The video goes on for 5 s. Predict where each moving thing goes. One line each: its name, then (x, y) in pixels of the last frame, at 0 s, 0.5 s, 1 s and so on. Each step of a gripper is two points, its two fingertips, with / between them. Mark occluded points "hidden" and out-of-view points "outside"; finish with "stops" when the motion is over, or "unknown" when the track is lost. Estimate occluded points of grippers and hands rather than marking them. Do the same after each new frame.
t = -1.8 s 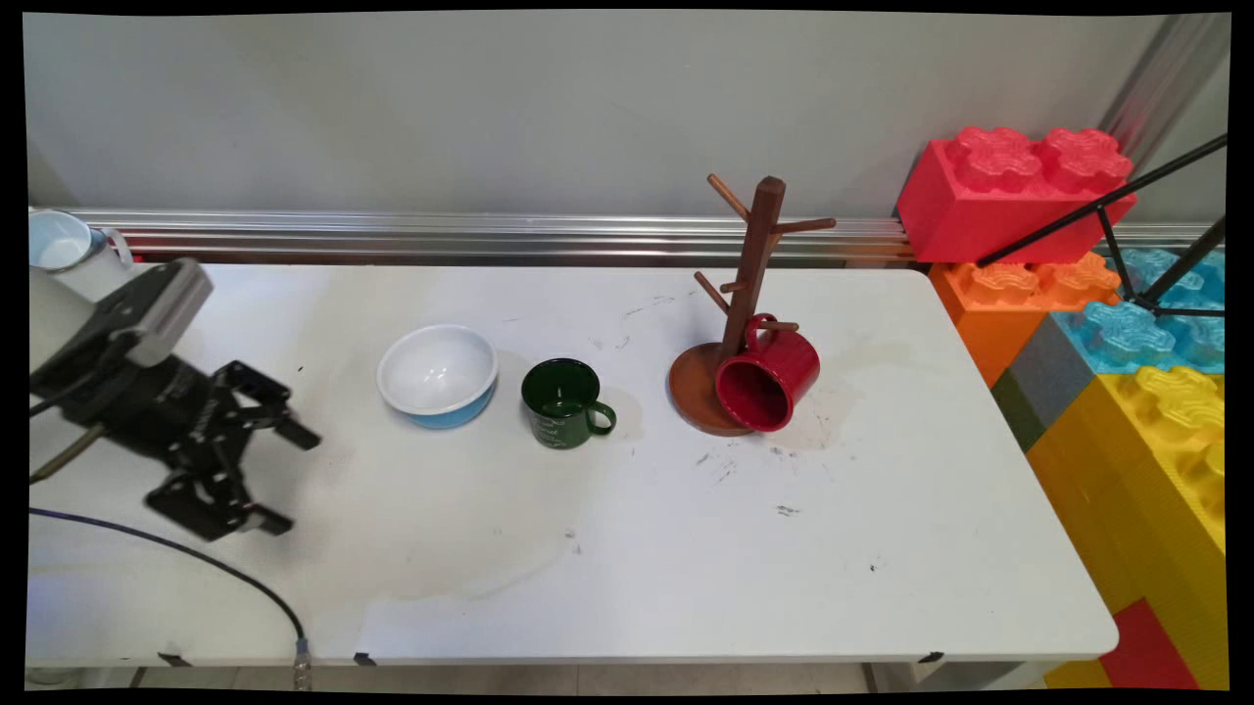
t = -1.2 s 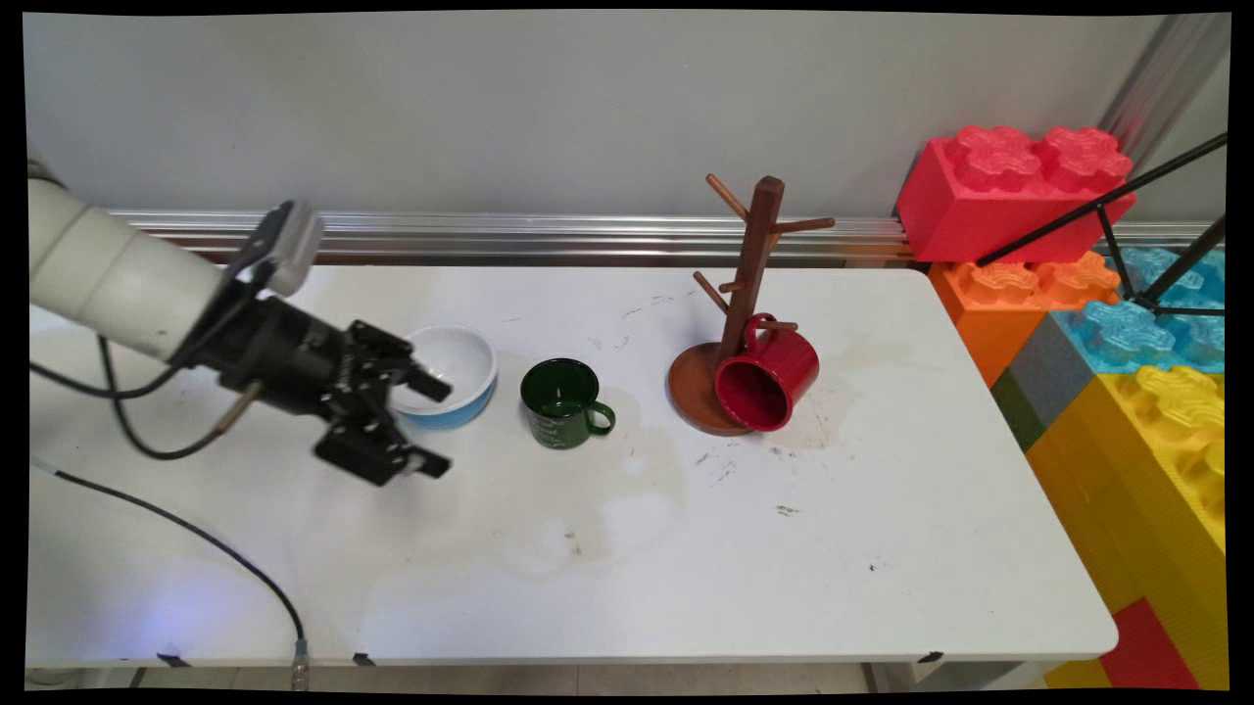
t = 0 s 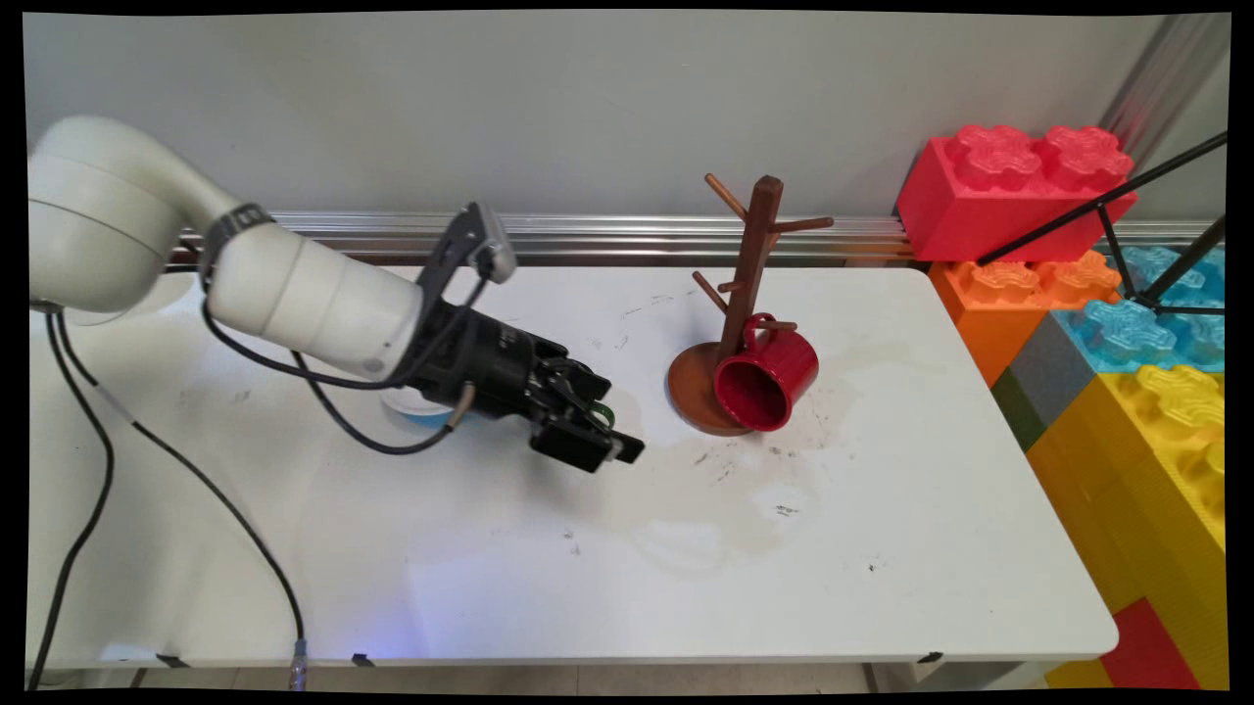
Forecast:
black robot gripper: (609, 386)/(639, 452) (634, 393)/(673, 452) (658, 400)/(707, 452) (686, 401)/(742, 446) (707, 401)/(766, 441) (725, 396)/(784, 439) (747, 389)/(807, 431) (765, 382)/(828, 418) (775, 376)/(839, 407) (785, 377)/(826, 397) (789, 382)/(804, 391)

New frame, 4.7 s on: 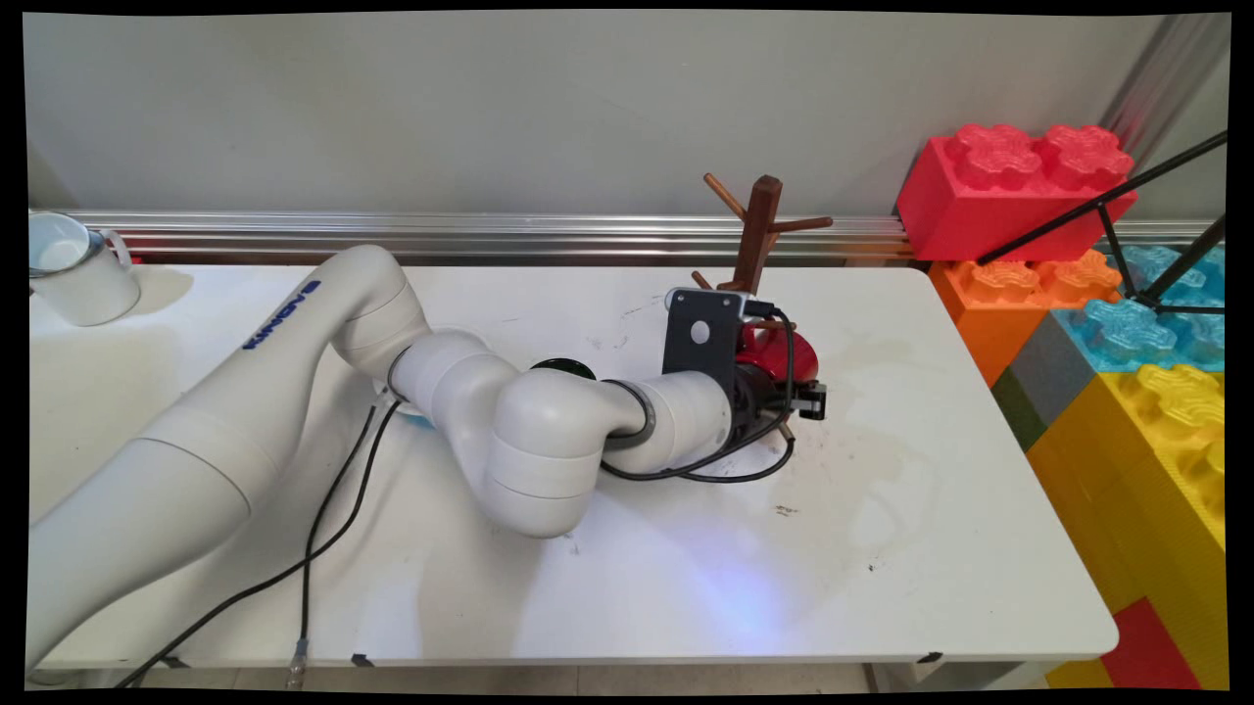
red mug: (768, 378) (768, 376) (789, 372) (812, 367) (838, 367) (865, 377) (865, 394) (846, 416) (801, 427) (764, 440) (733, 454)
black robot gripper: (790, 382)/(807, 392) (788, 382)/(802, 390) (810, 379)/(823, 387) (833, 376)/(847, 384) (860, 377)/(874, 385) (885, 389)/(899, 397) (883, 405)/(897, 412) (865, 424)/(879, 432) (822, 436)/(835, 442) (786, 450)/(800, 456) (758, 467)/(771, 471)

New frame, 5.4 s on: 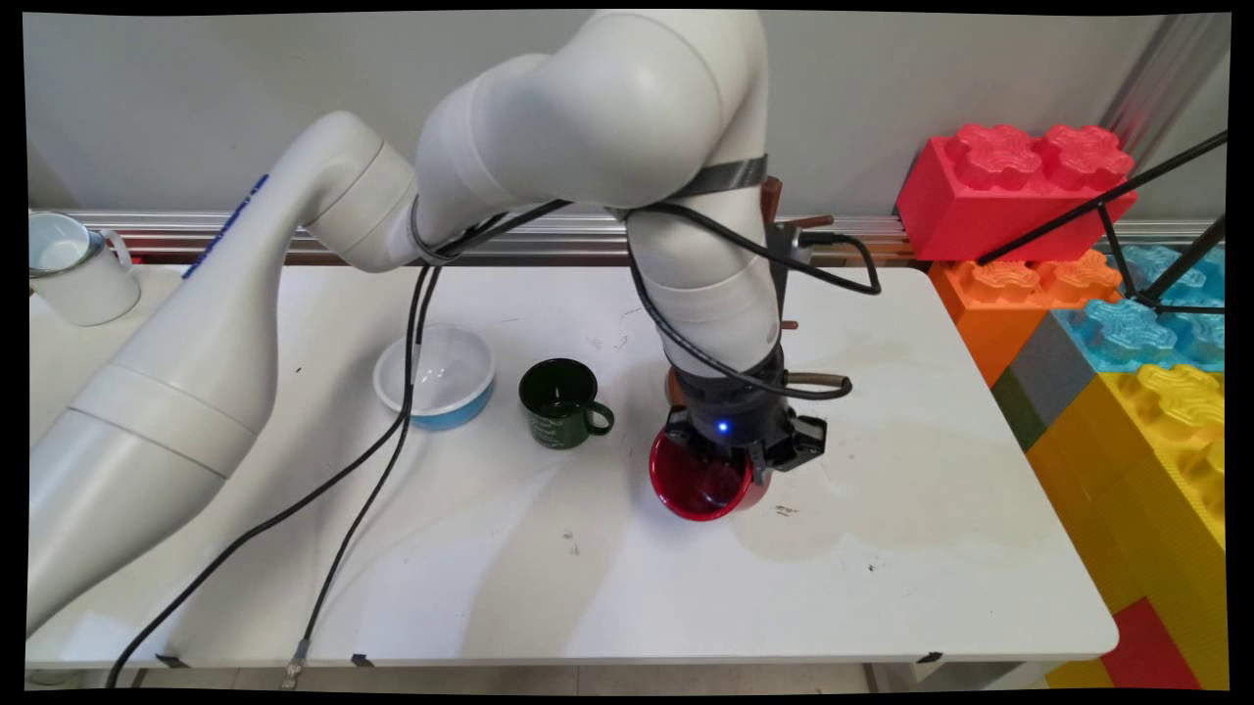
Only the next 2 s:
red mug: (709, 466) (686, 482) (660, 493) (648, 509) (643, 517)
black robot gripper: (735, 480)/(749, 484) (713, 497)/(726, 503) (688, 508)/(701, 514) (675, 522)/(689, 528) (670, 529)/(684, 535)

